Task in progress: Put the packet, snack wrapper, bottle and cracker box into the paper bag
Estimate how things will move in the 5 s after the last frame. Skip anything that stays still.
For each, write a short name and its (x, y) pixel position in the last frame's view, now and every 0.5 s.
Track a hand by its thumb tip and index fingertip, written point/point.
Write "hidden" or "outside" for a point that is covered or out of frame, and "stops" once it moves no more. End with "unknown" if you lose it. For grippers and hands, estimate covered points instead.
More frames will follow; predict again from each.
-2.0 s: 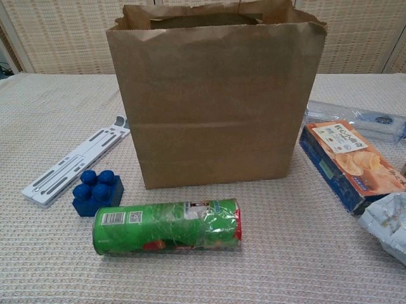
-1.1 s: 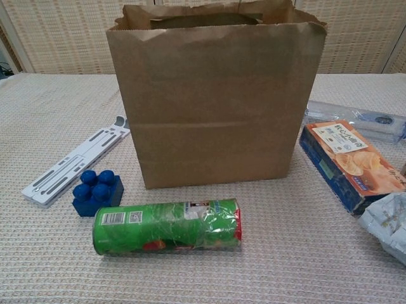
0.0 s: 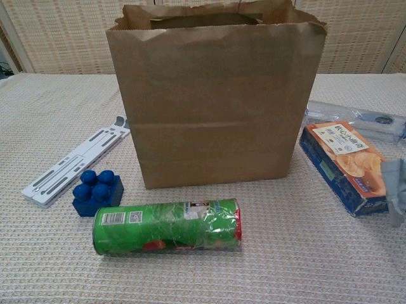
white crumpled packet: (396, 189) (396, 18) hidden (260, 8) hidden hidden hidden hidden hidden hidden hidden

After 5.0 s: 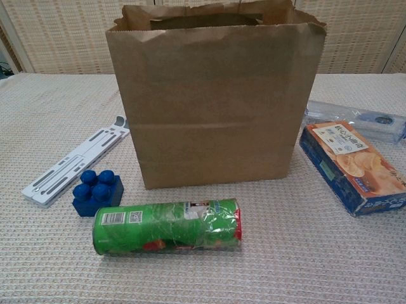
brown and red snack wrapper: hidden (277, 13) (233, 18) hidden hidden hidden hidden hidden hidden hidden hidden
right robot hand: outside outside (235, 14)/(222, 3) outside outside (379, 134)/(378, 86) (363, 129)/(362, 84) (369, 137)/(367, 96) (353, 134)/(344, 117) (354, 128)/(353, 109) outside

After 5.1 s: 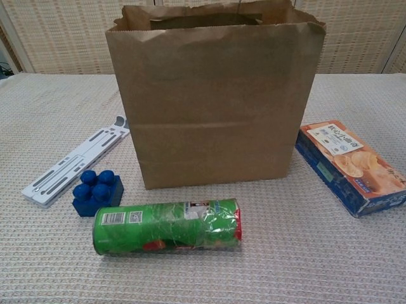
orange and blue cracker box: (351, 167) (351, 167) (351, 167) (351, 167) (351, 167) (351, 167) (351, 167) (351, 167) (354, 165) (362, 160) (367, 153)
right robot hand: outside outside (213, 5)/(225, 1) (232, 7)/(228, 0) outside outside (374, 136)/(319, 127) (349, 185)/(298, 182) (360, 201)/(311, 199) (396, 191)/(347, 187) (405, 179)/(370, 159)

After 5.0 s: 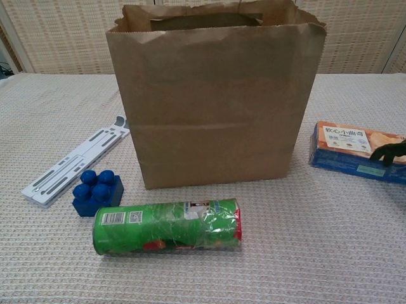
orange and blue cracker box: (367, 153) (367, 153) (367, 153) (367, 153) (365, 152) (367, 116) (385, 27) hidden hidden (214, 8) (241, 14)
right robot hand: (405, 179)/(370, 159) (405, 152)/(372, 113) (403, 179)/(379, 120) (400, 181)/(380, 120) (382, 177)/(371, 124) (364, 172)/(360, 128) outside outside outside outside outside

